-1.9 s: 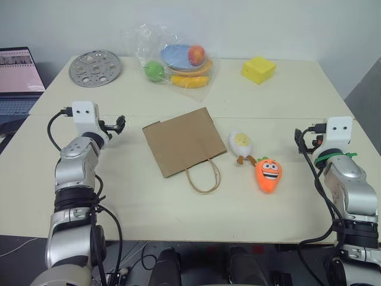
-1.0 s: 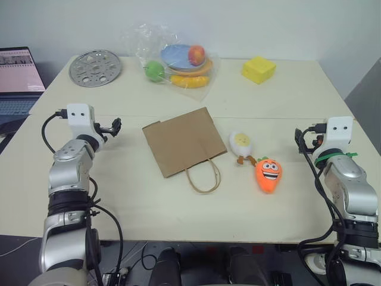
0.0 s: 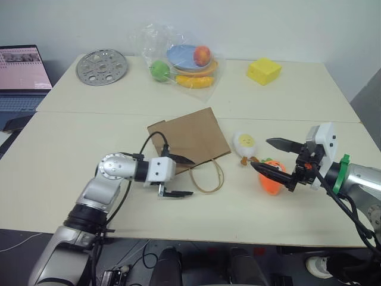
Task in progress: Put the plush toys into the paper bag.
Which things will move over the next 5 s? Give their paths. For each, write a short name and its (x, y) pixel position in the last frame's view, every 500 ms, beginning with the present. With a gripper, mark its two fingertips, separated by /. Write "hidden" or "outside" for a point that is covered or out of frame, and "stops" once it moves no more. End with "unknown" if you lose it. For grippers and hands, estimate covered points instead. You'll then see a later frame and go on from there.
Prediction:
brown paper bag: (186, 142) (186, 141) (188, 140) (188, 132) (189, 127) (189, 129) (183, 129) (176, 127) (168, 125) (172, 123) (172, 126)
left gripper: (194, 193)/(196, 163) (207, 180)/(207, 155) (207, 163)/(207, 153) (204, 132)/(203, 129) (206, 114)/(205, 112) (210, 108)/(209, 105) (204, 92)/(203, 91) (193, 76)/(192, 74) (182, 60)/(180, 58) (188, 73)/(186, 71) (186, 92)/(185, 89)
right gripper: (250, 163)/(266, 140) (252, 159)/(271, 138) (252, 158)/(271, 138) (247, 153)/(266, 134) (220, 136)/(228, 128) (192, 133)/(194, 130) (188, 143)/(190, 139) (186, 143)/(190, 139) (185, 144)/(189, 139) (217, 118)/(237, 106) (254, 168)/(277, 159)

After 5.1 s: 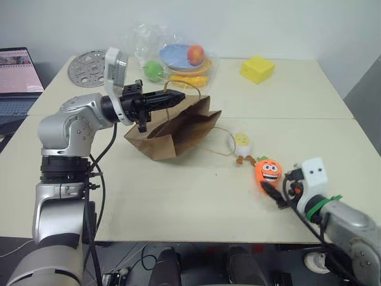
orange carrot plush toy: (268, 175) (267, 169) (276, 139) (220, 124) (188, 124) (181, 131) (182, 141) (178, 142) stops
white egg plush toy: (242, 147) (242, 147) (242, 147) (242, 147) (242, 147) (242, 147) (242, 147) (242, 147) (241, 145) (229, 139) (215, 132)
left gripper: (186, 96)/(185, 94) (182, 94)/(180, 92) (182, 94)/(181, 92) (188, 91)/(186, 88) (193, 87)/(192, 85) (199, 88)/(197, 86) (198, 89)/(196, 87) (195, 88)/(193, 85) stops
right gripper: (261, 182)/(283, 174) (262, 176)/(276, 170) (277, 149)/(285, 145) (225, 133)/(232, 125) (192, 131)/(199, 125) (190, 133)/(200, 124) (221, 122)/(242, 106) (235, 161)/(255, 153) (233, 152)/(246, 148) (225, 145)/(236, 141) (215, 138)/(223, 133)

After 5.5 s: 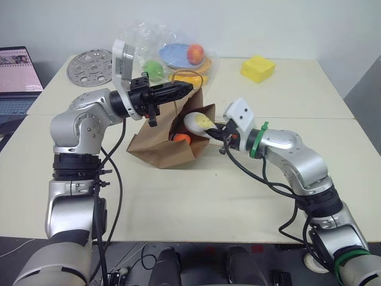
brown paper bag: (172, 132) (173, 132) (173, 132) (173, 132) (173, 132) (172, 132) (172, 132) (172, 132) (190, 132) (194, 136) (186, 135)
white egg plush toy: (200, 125) (193, 125) (187, 126) (186, 125) (186, 125) (186, 125) (186, 125) (186, 125) hidden hidden hidden
left gripper: (193, 87)/(192, 85) (194, 87)/(193, 85) (195, 88)/(194, 85) (195, 88)/(193, 85) (195, 88)/(193, 86) (193, 90)/(192, 88) (193, 90)/(192, 88) (193, 90)/(192, 88) (193, 81)/(192, 78) (190, 77)/(188, 74) (184, 92)/(180, 85)
right gripper: (205, 131)/(211, 125) (195, 127)/(206, 114) (186, 122)/(204, 102) (209, 130)/(222, 121) (231, 137)/(239, 144) (232, 138)/(240, 145) (235, 141)/(238, 145) (234, 147)/(236, 149) (234, 98)/(236, 97) (227, 71)/(229, 68) (213, 88)/(217, 85)

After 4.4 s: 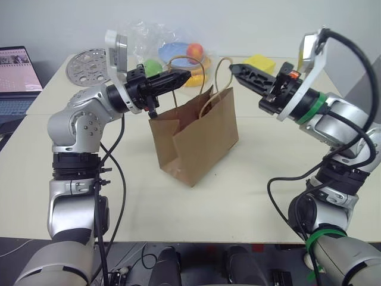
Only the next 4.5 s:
brown paper bag: (195, 136) (188, 135) (180, 135) (183, 134) (187, 133) (188, 134) (200, 141) (212, 156) (213, 166) (213, 166)
left gripper: (191, 74)/(190, 72) (185, 89)/(181, 83) (179, 103)/(173, 94) (162, 128)/(148, 111) (168, 146)/(150, 127) (173, 142)/(163, 131) (179, 139)/(173, 133) (185, 146)/(183, 144) (179, 154)/(173, 138) (151, 132)/(143, 107)
right gripper: (229, 68)/(231, 65) (216, 84)/(220, 82) (203, 101)/(208, 99) (205, 121)/(212, 98) (201, 143)/(204, 102) (202, 141)/(206, 103) (226, 131)/(233, 97) (256, 125)/(264, 94) (258, 135)/(266, 107) (260, 136)/(268, 112)

